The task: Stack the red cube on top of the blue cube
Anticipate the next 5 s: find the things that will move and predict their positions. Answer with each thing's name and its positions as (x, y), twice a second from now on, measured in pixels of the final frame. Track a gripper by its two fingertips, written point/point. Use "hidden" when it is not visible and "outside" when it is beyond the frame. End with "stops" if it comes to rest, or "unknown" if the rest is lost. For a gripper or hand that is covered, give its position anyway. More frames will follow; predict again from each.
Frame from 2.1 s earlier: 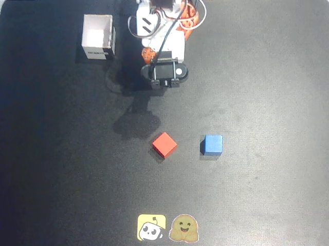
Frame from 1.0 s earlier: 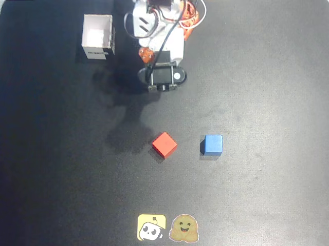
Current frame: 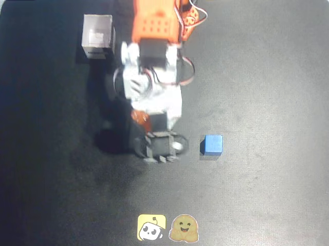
red cube: hidden (164, 145) (164, 145) (164, 145) (164, 145) (164, 145) (167, 144) (167, 136) (182, 129) (207, 127) (213, 125)
gripper: (161, 132)/(161, 132) (172, 144)/(172, 144) (166, 142)/(166, 143) (166, 143)/(166, 143) (169, 142)/(160, 147) (174, 138)/(159, 147) (174, 139)/(165, 144) (174, 129)/(164, 132) (187, 127)/(176, 127) (218, 126)/(207, 125) (221, 124)/(210, 123)

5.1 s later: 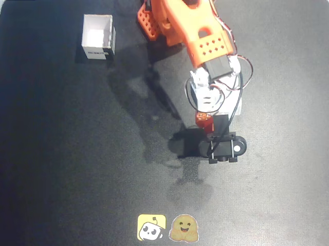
red cube: (213, 125) (212, 132) (211, 139) (210, 139) (211, 141) (213, 142) (215, 143) (217, 146) stops
gripper: (220, 123)/(209, 123) (224, 132)/(213, 132) (220, 137)/(209, 137) (219, 139)/(208, 138) (220, 141)/(209, 141) (221, 141)/(210, 141) (224, 145)/(213, 145) (227, 148)/(212, 148) (231, 152)/(207, 152) (235, 146)/(221, 148) (178, 107)/(178, 107)

